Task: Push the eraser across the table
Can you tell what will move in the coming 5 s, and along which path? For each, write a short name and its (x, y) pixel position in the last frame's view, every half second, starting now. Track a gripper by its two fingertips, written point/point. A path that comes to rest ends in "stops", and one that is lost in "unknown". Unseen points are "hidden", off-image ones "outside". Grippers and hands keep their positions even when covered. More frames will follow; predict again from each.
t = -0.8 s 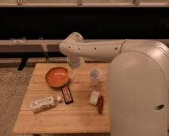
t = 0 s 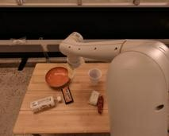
black eraser with orange label: (67, 95) (67, 95) (67, 95) (67, 95) (67, 95) (67, 95) (67, 95) (67, 95) (68, 96) (68, 98) (68, 102)
orange ceramic bowl: (58, 78) (58, 78) (58, 78) (58, 78) (58, 78) (58, 78) (57, 77) (55, 76) stops
robot's right gripper: (71, 78)/(81, 65) (71, 78)/(81, 65) (71, 78)/(81, 65) (71, 78)/(81, 66) (71, 84)/(81, 74) (74, 85)/(77, 82) (69, 82)/(70, 82) (65, 85)/(66, 84) (62, 87)/(62, 86) (63, 89)/(64, 89) (67, 92)/(67, 91)

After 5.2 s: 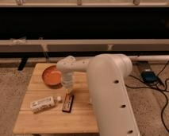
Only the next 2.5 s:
black eraser with orange label: (68, 103) (67, 108) (66, 113) (66, 115) (66, 116) (65, 118)
robot's right gripper: (67, 93)/(68, 93) (67, 97)/(68, 97) (67, 103)/(67, 102) (65, 106)/(66, 106) (62, 112)/(63, 111) (62, 110)/(63, 108)

